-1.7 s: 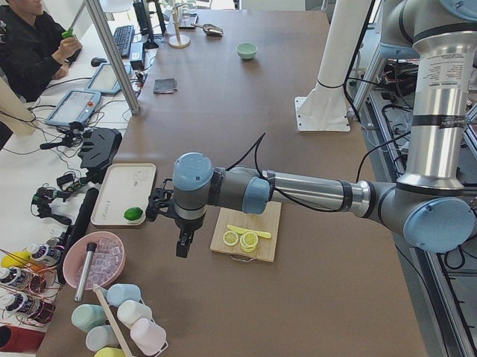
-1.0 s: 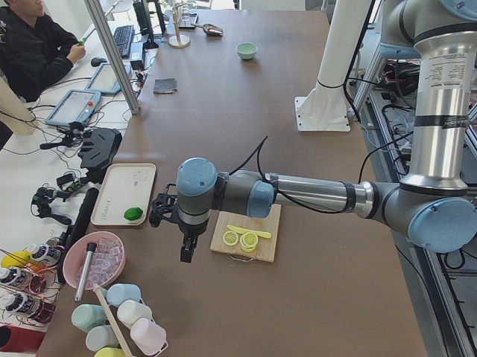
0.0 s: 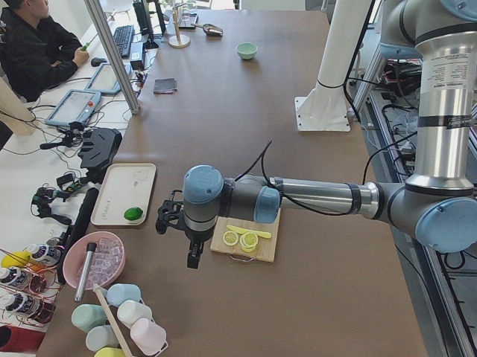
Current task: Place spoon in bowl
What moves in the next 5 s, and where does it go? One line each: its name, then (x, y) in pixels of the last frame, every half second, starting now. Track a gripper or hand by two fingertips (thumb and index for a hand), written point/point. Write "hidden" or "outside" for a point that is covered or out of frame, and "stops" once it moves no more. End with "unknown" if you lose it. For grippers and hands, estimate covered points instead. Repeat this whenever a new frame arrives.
green-handled reacher tool: (95, 37) (94, 40) (92, 44) (88, 50) stops
hand on the right: (57, 62)/(51, 65) (57, 62)/(50, 66) (56, 62)/(49, 66) (56, 62)/(49, 66) (51, 44)/(45, 48) (46, 24)/(41, 28) (52, 14)/(48, 15) (62, 6)/(57, 3) stops
robot's left gripper: (195, 263)/(201, 236) (200, 266)/(206, 238) (202, 267)/(207, 239) (199, 263)/(206, 235) (184, 241)/(194, 215) (175, 240)/(183, 213) (176, 247)/(184, 220) stops
robot's right gripper: (236, 11)/(237, 5) (236, 11)/(237, 5) (236, 11)/(237, 5) (235, 11)/(236, 5) (229, 14)/(228, 8) (226, 31)/(224, 25) (232, 38)/(229, 33) (242, 44)/(239, 40) (244, 48)/(242, 44) (245, 51)/(243, 47) (244, 49)/(244, 49)

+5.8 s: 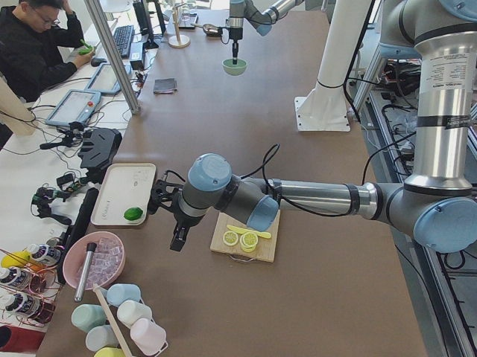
green bowl: (235, 67) (230, 86) (227, 102) (229, 109) stops
hand on the right: (65, 7)/(60, 1) (65, 7)/(60, 1) (65, 7)/(60, 1) (65, 7)/(60, 1) (65, 7)/(60, 1) (65, 6)/(61, 1) (65, 6)/(62, 0) (66, 5)/(63, 0) (72, 9)/(73, 4) (80, 13)/(84, 9) (85, 15)/(90, 12)
robot's left gripper: (174, 245)/(182, 218) (172, 247)/(180, 220) (168, 246)/(177, 219) (168, 245)/(177, 218) (168, 243)/(177, 216) (167, 237)/(177, 211) (187, 215)/(197, 193) (208, 206)/(221, 188) (222, 196)/(233, 181) (227, 199)/(238, 185) (227, 201)/(237, 188)
robot's right gripper: (234, 66)/(234, 66) (229, 87)/(229, 87) (227, 100)/(227, 99) (229, 107)/(229, 107) (228, 106)/(228, 106) (225, 105)/(226, 101) (214, 86)/(216, 81) (208, 72)/(210, 68) (209, 71)/(211, 67) (206, 62)/(208, 58) (206, 57)/(208, 53)

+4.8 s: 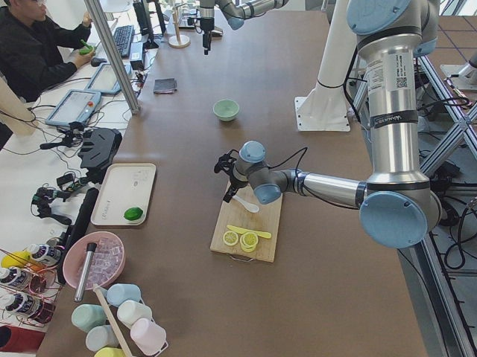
white spoon: (246, 205) (246, 205) (246, 205) (248, 203) (251, 200) (248, 189) (233, 158) (224, 125) (223, 106) stops
hand on the right: (86, 16)/(91, 13) (84, 13)/(89, 10) (83, 10)/(87, 7) (83, 11)/(87, 7) (82, 11)/(87, 8) (82, 11)/(87, 8) (82, 11)/(87, 8) (79, 10)/(84, 5) (77, 9)/(81, 2) stops
robot's left gripper: (227, 201)/(237, 186) (229, 201)/(236, 191) (231, 203)/(238, 192) (232, 202)/(238, 194) (235, 203)/(238, 199) (240, 192)/(242, 189) (223, 160)/(224, 157) (211, 120)/(212, 117) (215, 108)/(215, 106) stops

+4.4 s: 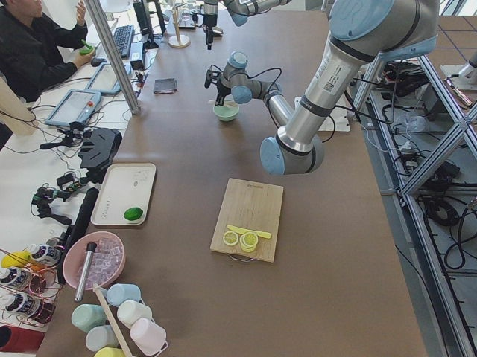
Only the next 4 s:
hand on the right: (78, 8)/(81, 1) (77, 8)/(81, 2) (77, 9)/(81, 2) (70, 10)/(72, 3) (57, 11)/(55, 5) (45, 12)/(39, 7) stops
robot's left gripper: (216, 106)/(217, 104) (217, 105)/(217, 103) (215, 107)/(217, 96) (206, 116)/(211, 103) (195, 144)/(201, 129) (183, 175)/(189, 157) (175, 213)/(185, 191) (187, 254)/(197, 228) (197, 267)/(205, 239)
robot's right gripper: (209, 52)/(207, 47) (208, 51)/(207, 46) (208, 49)/(208, 44) (207, 37)/(206, 30) (213, 24)/(212, 18) (223, 15)/(223, 8) (227, 13)/(227, 6) stops

